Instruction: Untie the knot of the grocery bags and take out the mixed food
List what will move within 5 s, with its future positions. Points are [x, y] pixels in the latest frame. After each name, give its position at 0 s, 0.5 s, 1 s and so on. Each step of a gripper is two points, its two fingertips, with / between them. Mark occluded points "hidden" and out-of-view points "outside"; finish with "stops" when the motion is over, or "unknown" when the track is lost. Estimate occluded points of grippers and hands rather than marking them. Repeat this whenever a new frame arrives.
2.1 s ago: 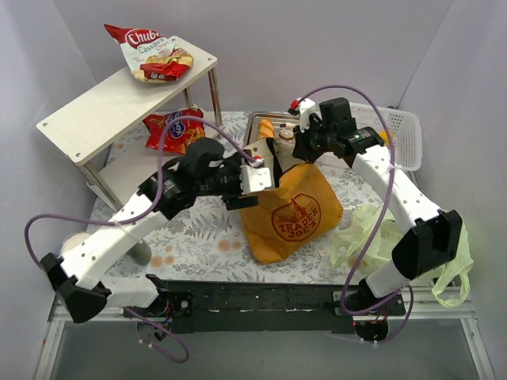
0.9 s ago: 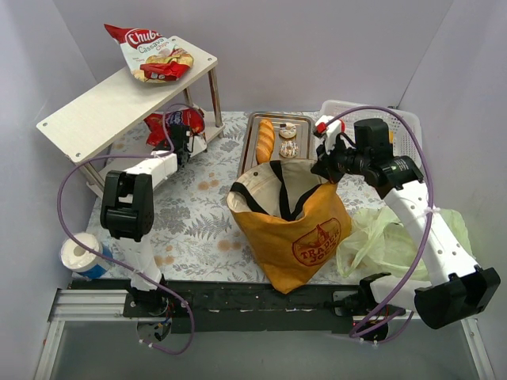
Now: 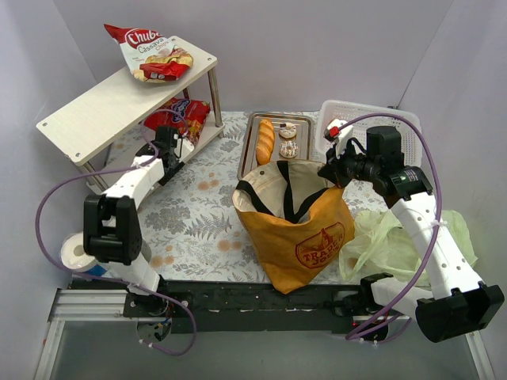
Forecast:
orange Trader Joe's tote bag: [292, 222] [292, 222] [294, 222] [295, 222] [295, 222] [295, 222] [295, 222] [297, 222] [298, 225] [299, 226] [301, 194]
green Chuba cassava chips bag: hidden hidden hidden hidden hidden hidden hidden hidden [307, 226] [307, 226] [301, 194]
robot's left gripper: [146, 167]/[157, 178] [170, 151]/[187, 167] [178, 133]/[193, 148] [183, 134]/[196, 147] [191, 142]/[193, 145] [185, 158]/[186, 159] [186, 149]/[187, 150] [168, 133]/[182, 153] [224, 117]/[240, 140] [261, 178]/[269, 185] [285, 154]/[285, 155]
robot's right gripper: [320, 171]/[320, 171] [319, 171]/[319, 171] [322, 170]/[322, 170] [322, 169]/[322, 169] [323, 169]/[323, 169] [323, 169]/[323, 169] [323, 170]/[323, 170] [326, 172]/[326, 172] [327, 179]/[327, 179] [328, 177]/[328, 177] [320, 142]/[326, 132]

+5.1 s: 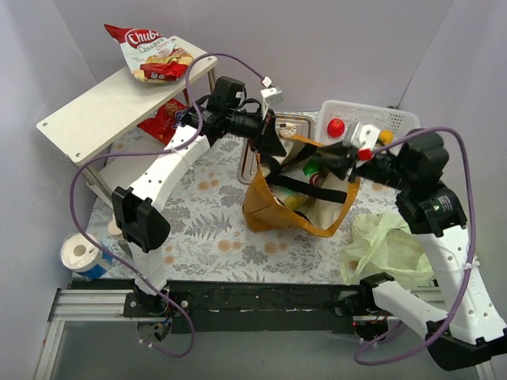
orange Trader Joe's tote bag: [301, 188] [293, 202] [286, 205] [281, 204] [279, 206] [277, 204] [272, 206] [263, 199] stops
green Chuba cassava chips bag: [299, 188] [290, 198] [284, 200] [280, 201] [277, 202] [275, 201] [269, 204] hidden [260, 204] [262, 204] hidden
robot's left gripper: [287, 153]/[288, 154] [291, 171]/[291, 172] [280, 173]/[280, 175] [276, 172]/[276, 173] [278, 177]/[279, 178] [276, 174]/[276, 175] [273, 175]/[273, 176] [270, 174]/[270, 175] [269, 183]/[269, 184] [272, 180]/[273, 181] [269, 176]/[268, 176]
robot's right gripper: [312, 156]/[316, 148] [317, 247]/[317, 244] [307, 204]/[307, 202] [303, 205]/[298, 186] [285, 209]/[278, 200] [283, 206]/[283, 206] [285, 220]/[272, 198] [274, 198]/[271, 191] [283, 218]/[277, 204] [290, 208]/[284, 193] [295, 186]/[289, 167]

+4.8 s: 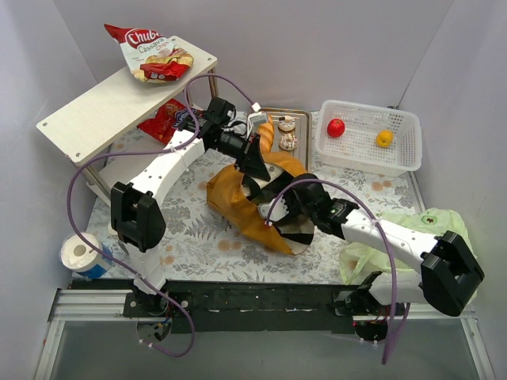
orange Trader Joe's tote bag: [262, 201] [259, 200] [273, 203] [277, 205] [279, 207] [269, 199] [266, 197] [265, 196] [258, 176] [252, 171] [250, 171]
green Chuba cassava chips bag: hidden hidden [279, 202] [282, 183] [285, 160] [278, 137] [275, 129] [269, 126] [215, 77] [96, 68] [82, 81]
robot's left gripper: [271, 178]/[271, 179] [269, 175]/[269, 175] [270, 169]/[270, 170] [277, 169]/[277, 170] [253, 135]/[268, 148] [252, 114]/[265, 139] [263, 120]/[274, 144] [269, 131]/[270, 135] [217, 84]/[220, 87] [73, 72]/[78, 70] [84, 92]/[86, 88]
robot's right gripper: [295, 191]/[289, 173] [279, 168]/[279, 168] [287, 193]/[287, 193] [313, 154]/[313, 154] [308, 134]/[308, 134] [293, 106]/[293, 106] [286, 101]/[286, 101] [285, 99]/[287, 89] [328, 42]/[356, 22] [317, 72]/[340, 54] [317, 80]/[339, 62]

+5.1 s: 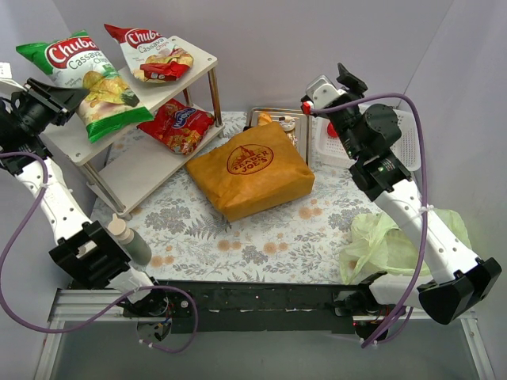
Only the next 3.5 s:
orange Trader Joe's tote bag: [250, 171] [250, 171] [250, 171] [250, 172] [250, 174] [247, 207] [246, 234] [246, 234]
green Chuba cassava chips bag: [86, 84] [91, 88] [94, 90] stops
robot's left gripper: [84, 93]/[86, 89] [76, 101]/[84, 86] [64, 98]/[81, 81] [25, 54]/[62, 46] [69, 39]/[104, 49] [77, 43]/[111, 55] [100, 46]/[129, 60] [197, 68]/[217, 82]
robot's right gripper: [318, 81]/[339, 64] [320, 85]/[341, 67] [320, 91]/[341, 73] [298, 129]/[316, 109] [268, 164]/[279, 149] [250, 241]/[250, 220] [251, 187]/[260, 160] [290, 130]/[318, 111]

